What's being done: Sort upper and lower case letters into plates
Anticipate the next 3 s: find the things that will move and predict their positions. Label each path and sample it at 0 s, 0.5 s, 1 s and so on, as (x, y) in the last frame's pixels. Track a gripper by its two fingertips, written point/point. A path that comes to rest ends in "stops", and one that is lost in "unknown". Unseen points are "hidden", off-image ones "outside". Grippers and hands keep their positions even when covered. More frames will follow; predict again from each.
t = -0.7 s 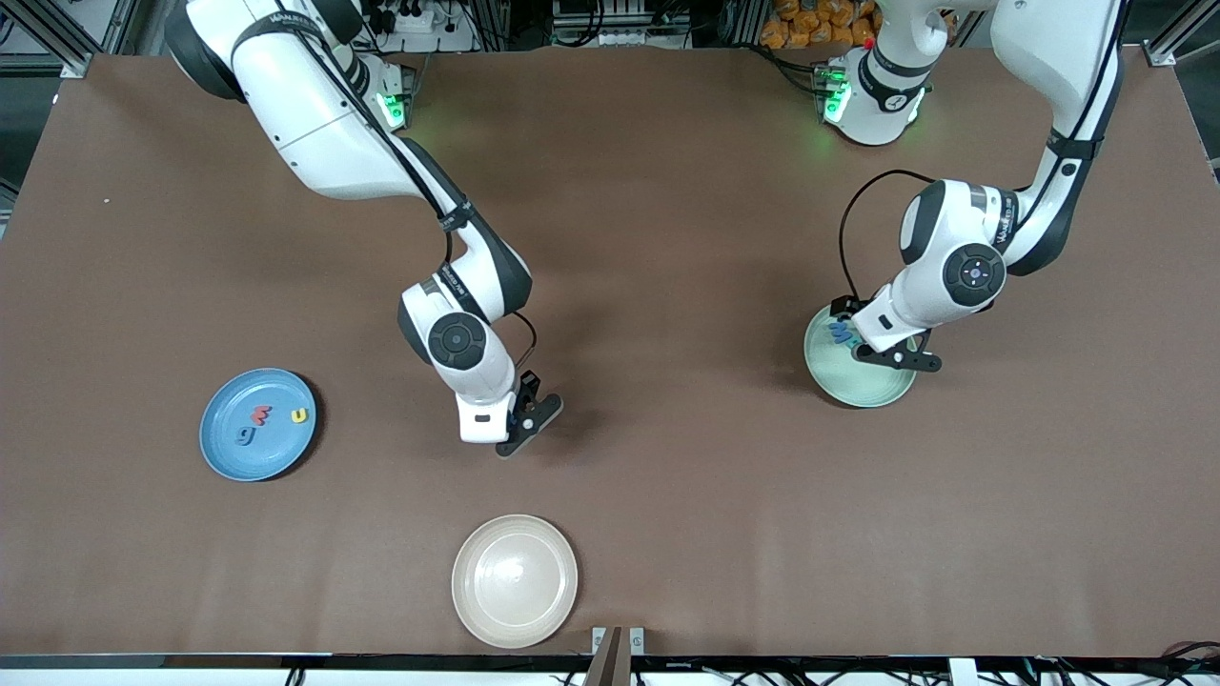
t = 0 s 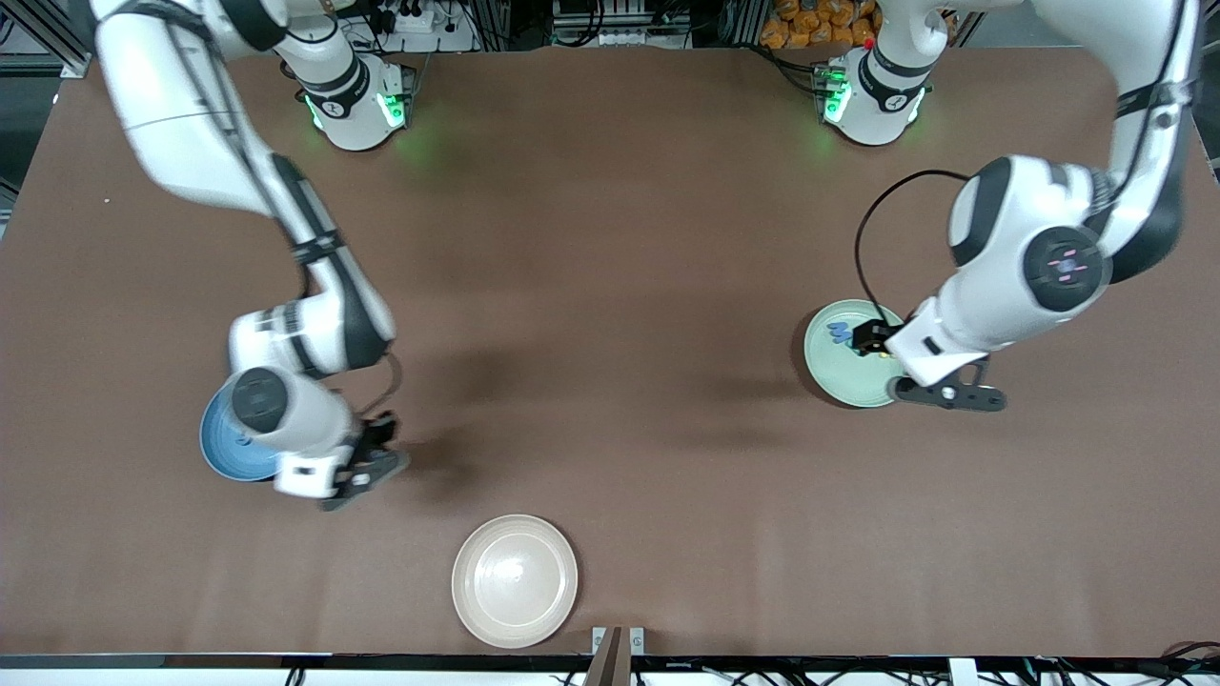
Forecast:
robot's left gripper: (861, 351)/(923, 359) (924, 347)/(998, 353) (977, 304)/(1058, 307) (982, 302)/(1063, 304) (982, 299)/(1062, 300) (1019, 292)/(1092, 289) (1012, 279)/(1086, 277)
robot's right gripper: (374, 458)/(388, 448) (264, 441)/(278, 433) (202, 428)/(244, 409) (208, 399)/(258, 377) (261, 338)/(315, 317) (242, 334)/(300, 314) (159, 319)/(227, 307)

